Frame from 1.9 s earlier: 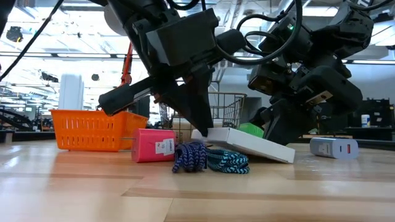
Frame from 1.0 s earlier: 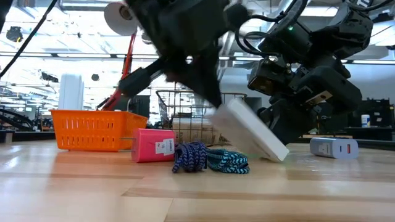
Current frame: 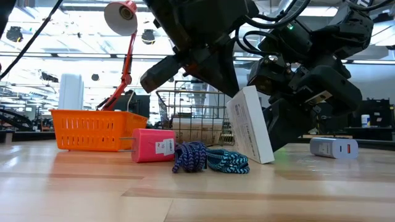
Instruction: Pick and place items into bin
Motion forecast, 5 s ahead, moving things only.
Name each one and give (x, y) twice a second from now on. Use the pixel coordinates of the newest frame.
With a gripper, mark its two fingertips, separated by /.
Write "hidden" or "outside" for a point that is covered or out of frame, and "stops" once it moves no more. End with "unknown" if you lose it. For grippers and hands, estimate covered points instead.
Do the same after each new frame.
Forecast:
robot's left gripper: (237, 100)/(237, 100) (238, 99)/(237, 101) (241, 97)/(236, 102) (242, 97)/(238, 102) (243, 97)/(238, 102) (249, 94)/(245, 99) (254, 91)/(250, 96) (256, 89)/(251, 94) (254, 88)/(250, 93) (252, 87)/(248, 92) (248, 88)/(243, 93)

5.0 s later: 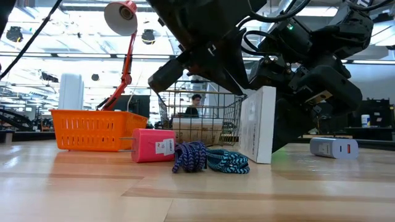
robot's left gripper: (248, 88)/(243, 93) (251, 84)/(240, 95) (254, 84)/(240, 97) (262, 79)/(247, 92) (262, 79)/(248, 93) (263, 81)/(248, 94) (263, 82)/(248, 95) (264, 83)/(249, 96) (264, 84)/(249, 97) stops

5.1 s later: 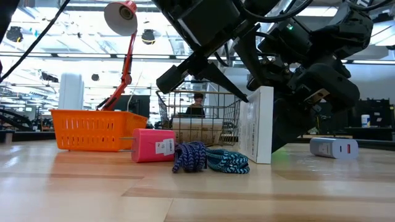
white product box: (256, 125) (256, 125) (255, 125) (254, 125) (254, 125) (254, 125) (254, 125) (254, 125) (254, 125) (251, 125) (248, 124)
robot's left gripper: (266, 86)/(250, 100) (266, 88)/(250, 102) (265, 90)/(249, 103) (261, 96)/(245, 108) (257, 99)/(245, 108) (261, 95)/(250, 105) (259, 95)/(248, 104) (259, 93)/(248, 102) (260, 92)/(248, 101) (259, 92)/(248, 101) (256, 92)/(244, 101)
robot's right gripper: (267, 157)/(267, 157) (272, 159)/(272, 159) (274, 161)/(274, 161) (274, 160)/(274, 160) (274, 160)/(274, 160) (273, 160)/(273, 160) (269, 157)/(269, 157) (268, 156)/(268, 156) (260, 149)/(260, 149) (257, 146)/(257, 146) (254, 145)/(254, 145)

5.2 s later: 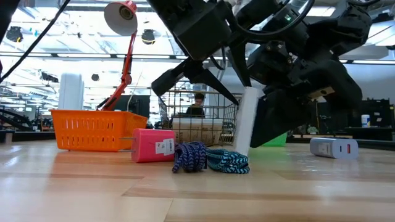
white product box: (246, 124) (238, 124) (233, 117) (235, 119) (237, 122) (236, 120) (236, 118) (236, 118) (234, 106) (234, 105) (249, 101)
robot's left gripper: (252, 94)/(241, 102) (249, 92)/(237, 100) (249, 88)/(238, 97) (249, 88)/(238, 97) (251, 91)/(239, 101) (250, 89)/(239, 99) (249, 87)/(238, 96) (248, 87)/(237, 97) (244, 87)/(234, 96) (243, 87)/(234, 96) (245, 91)/(234, 100)
robot's right gripper: (252, 143)/(252, 143) (248, 138)/(248, 138) (249, 111)/(249, 111) (247, 107)/(247, 107) (246, 107)/(246, 107) (244, 104)/(244, 104) (247, 98)/(247, 98) (248, 97)/(248, 97) (250, 94)/(250, 94) (245, 82)/(245, 82) (245, 82)/(245, 82)

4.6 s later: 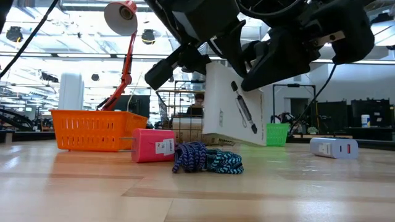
white product box: (235, 105) (252, 100) (257, 99) (252, 99) (240, 61) (226, 34) (209, 64) (208, 129) (207, 140) stops
robot's left gripper: (244, 87)/(234, 96) (245, 91)/(234, 101) (242, 95)/(239, 98) (236, 93)/(234, 96) (224, 78)/(221, 80) (210, 27)/(209, 29) (196, 48)/(195, 50) (199, 47)/(198, 52) (200, 38)/(200, 43) outside outside
robot's right gripper: (245, 82)/(245, 82) (245, 82)/(245, 82) (245, 82)/(245, 82) (247, 82)/(247, 82) (273, 46)/(273, 46) (282, 21)/(282, 21) (285, 39)/(285, 39) (287, 41)/(287, 41) (288, 41)/(288, 41) (291, 37)/(291, 37) (283, 58)/(283, 58)

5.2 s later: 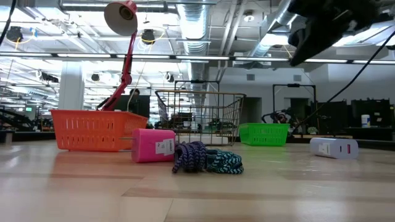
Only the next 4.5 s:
white USB charger: (334, 148) (334, 148) (332, 148) (337, 149) (340, 149) (348, 150) (352, 149) hidden hidden hidden
robot's right gripper: (292, 65)/(292, 65) (312, 99)/(304, 99) (338, 137)/(313, 133) (340, 141)/(313, 137) (354, 131)/(323, 131) (360, 149)/(324, 145) (354, 158)/(328, 154) (348, 149)/(324, 145) (285, 105)/(273, 102) (260, 92)/(256, 89)

